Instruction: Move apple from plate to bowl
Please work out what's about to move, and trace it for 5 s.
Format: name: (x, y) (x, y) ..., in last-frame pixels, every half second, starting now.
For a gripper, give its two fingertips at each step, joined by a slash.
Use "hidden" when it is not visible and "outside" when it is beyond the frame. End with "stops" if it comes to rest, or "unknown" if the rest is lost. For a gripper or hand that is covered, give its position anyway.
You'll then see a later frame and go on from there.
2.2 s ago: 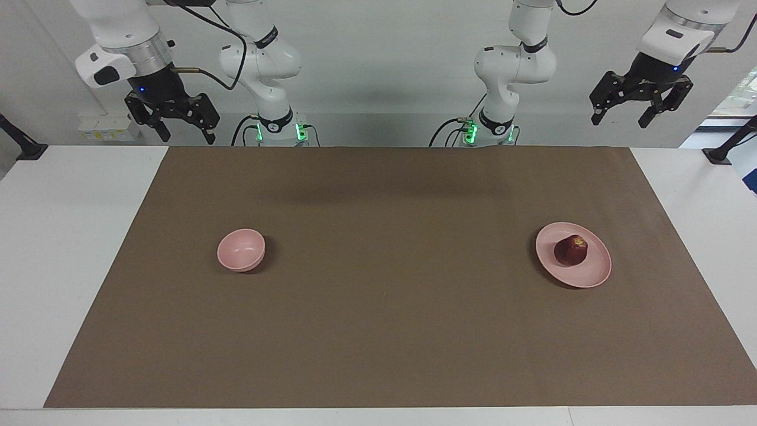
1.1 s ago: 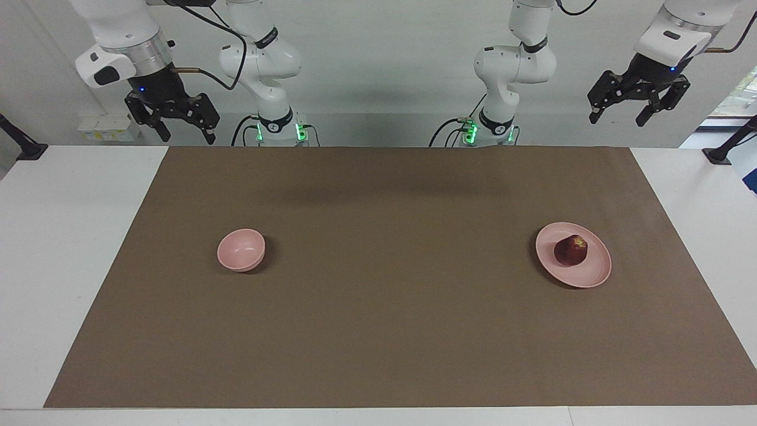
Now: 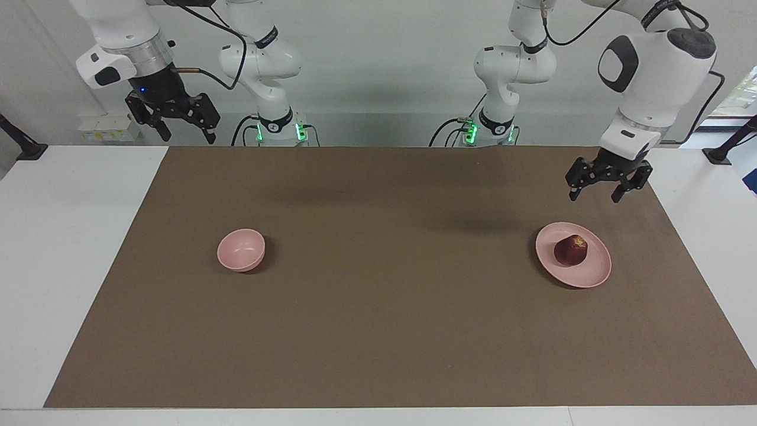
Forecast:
dark red apple: (571, 250) (571, 250) (571, 250) (569, 249) (565, 238) (541, 228) (500, 223) (460, 214) (424, 202) (404, 194) (401, 192)
robot's left gripper: (574, 200)/(613, 201) (561, 233)/(597, 237) (559, 251)/(593, 255) (560, 252)/(583, 255) (558, 243)/(580, 246) (542, 229)/(563, 235) (496, 221)/(513, 231) (454, 213)/(470, 224) (426, 193)/(440, 206) (398, 188)/(414, 202) (395, 188)/(411, 202)
robot's right gripper: (169, 138)/(211, 141) (196, 153)/(238, 152) (214, 164)/(254, 162) (226, 169)/(264, 166) (249, 170)/(284, 167) (295, 164)/(328, 165) (339, 161)/(362, 170) (369, 177)/(378, 199) (391, 188)/(394, 215) (398, 187)/(401, 214) (402, 188)/(405, 210)

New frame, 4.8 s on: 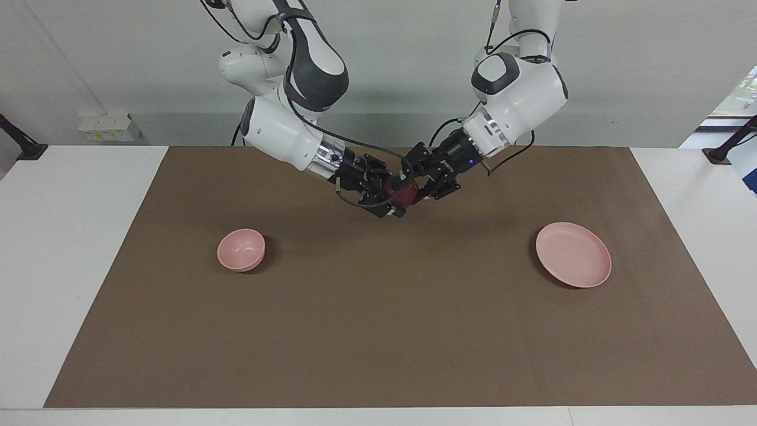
dark red apple: (401, 192) (392, 190) (370, 187) (326, 196) (267, 213) (238, 228) (237, 243) (238, 248) (239, 251) stops
robot's left gripper: (395, 187)/(410, 201) (395, 184)/(415, 201) (417, 191)/(442, 209) (465, 211)/(500, 222) (489, 202)/(526, 209) (499, 196)/(536, 202) (539, 166)/(581, 170) (558, 151)/(602, 152) (584, 153)/(627, 152) stops
robot's right gripper: (400, 186)/(403, 212) (401, 188)/(404, 210) (389, 187)/(395, 206) (324, 196)/(343, 205) (247, 218)/(273, 220) (230, 233)/(255, 235) (226, 247)/(251, 249) (228, 252)/(252, 255) (230, 253)/(254, 256) (226, 252)/(256, 256) (220, 246)/(252, 249)

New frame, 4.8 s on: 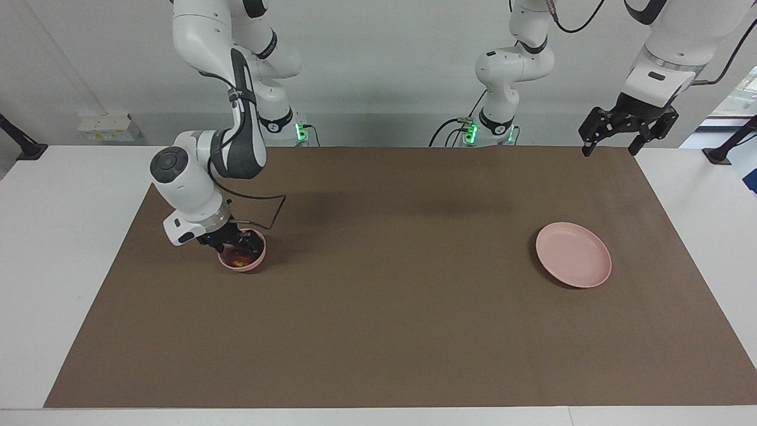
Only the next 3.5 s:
robot's right gripper: (223, 251)/(254, 254) (203, 215)/(239, 218) (186, 162)/(227, 165) (171, 122)/(214, 126) stops

